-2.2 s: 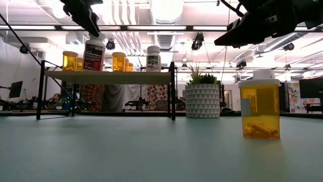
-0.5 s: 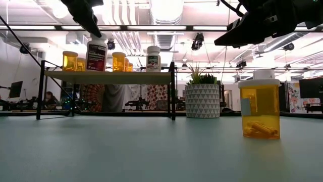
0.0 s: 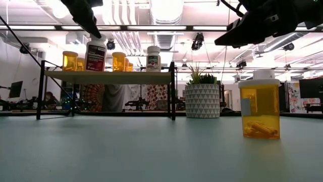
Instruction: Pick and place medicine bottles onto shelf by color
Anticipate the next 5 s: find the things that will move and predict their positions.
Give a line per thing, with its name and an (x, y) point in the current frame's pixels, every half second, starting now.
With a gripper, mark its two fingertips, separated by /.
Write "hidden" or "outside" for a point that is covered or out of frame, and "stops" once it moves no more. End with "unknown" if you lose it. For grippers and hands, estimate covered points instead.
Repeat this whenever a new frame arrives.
robot's left gripper: (99, 36)/(98, 34) (99, 37)/(98, 35) (101, 32)/(99, 30) (98, 24)/(97, 24) (95, 31)/(95, 31) (99, 33)/(99, 33) (97, 19)/(97, 19) (102, 27)/(102, 27) (84, 33)/(84, 33) (86, 32)/(86, 32) (85, 27)/(85, 27)
robot's right gripper: (216, 43)/(216, 43) (216, 42)/(216, 42) (216, 43)/(216, 43) (216, 43)/(216, 43) (216, 43)/(216, 43) (217, 43)/(216, 43) (209, 30)/(209, 31) (165, 14)/(165, 14) (135, 23)/(135, 23) (114, 35)/(114, 35) (106, 38)/(106, 38)

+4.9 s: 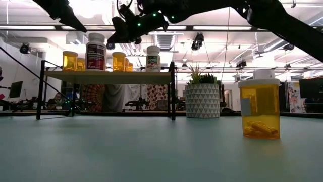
white aspirin bottle: (153, 60) (153, 60) (153, 60) (153, 60) (153, 60) (153, 60) (151, 59) (148, 59) (145, 59) (142, 59) (139, 58)
robot's left gripper: (84, 28)/(84, 28) (86, 31)/(86, 31) (86, 32)/(86, 32) (85, 30)/(85, 30) (96, 11)/(96, 11) outside stops
robot's right gripper: (108, 40)/(108, 40) (106, 40)/(106, 40) (106, 37)/(106, 37) (113, 37)/(113, 37) (136, 31)/(136, 31) (155, 27)/(155, 27) (165, 53)/(165, 53) (156, 56)/(156, 56) (154, 56)/(154, 56) (150, 58)/(150, 58) (148, 58)/(148, 58)

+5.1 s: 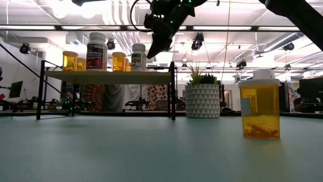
amber pill bottle with capsules: (260, 105) (260, 105) (260, 105) (260, 105) (260, 105) (260, 105) (260, 105) (260, 105) (258, 103) (252, 98) (180, 34)
robot's right gripper: (147, 58)/(147, 58) (150, 49)/(150, 49) (176, 27)/(176, 28) (214, 33)/(214, 33) (243, 41)/(234, 47) (279, 37)/(244, 56) (283, 35)/(253, 55) (269, 52)/(242, 65) (275, 89)/(246, 96) (256, 76)/(239, 84) (179, 22)/(177, 30)

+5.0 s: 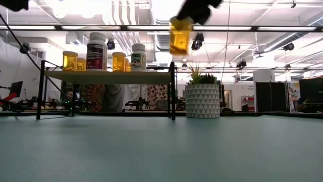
amber pill bottle with capsules: (180, 34) (168, 39) (157, 54) (159, 66) stops
robot's right gripper: (179, 22)/(177, 30) (164, 29)/(166, 33) (152, 48)/(155, 51) (154, 59)/(157, 62) (155, 59)/(157, 62) (154, 58)/(158, 62) (158, 40)/(161, 46) (164, 23)/(166, 33) (190, 20)/(197, 32) (239, 32)/(245, 39) (299, 43)/(316, 48)

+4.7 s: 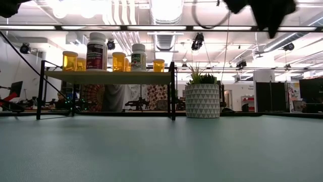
amber pill bottle: hidden hidden hidden hidden hidden (316, 70) (283, 65) (235, 52) (197, 41) (169, 41) (166, 57)
robot's right gripper: (261, 32)/(270, 39) outside outside outside outside outside (278, 55)/(292, 62) (232, 53)/(240, 59) (193, 22)/(203, 32) (165, 34)/(172, 42) (165, 51)/(172, 57)

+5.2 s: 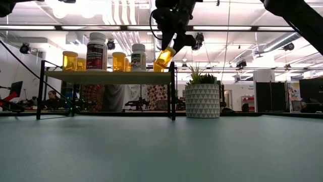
amber pill bottle: (166, 57) (164, 59) (163, 62) (162, 62) (160, 60) (162, 58) (162, 57) (161, 57) (161, 58) (163, 64) (162, 64)
robot's right gripper: (163, 51)/(170, 56) (161, 52)/(168, 58) (161, 56)/(168, 61) (160, 55)/(169, 62) (161, 56)/(168, 61) (162, 52)/(165, 56) (164, 52)/(161, 50) stops

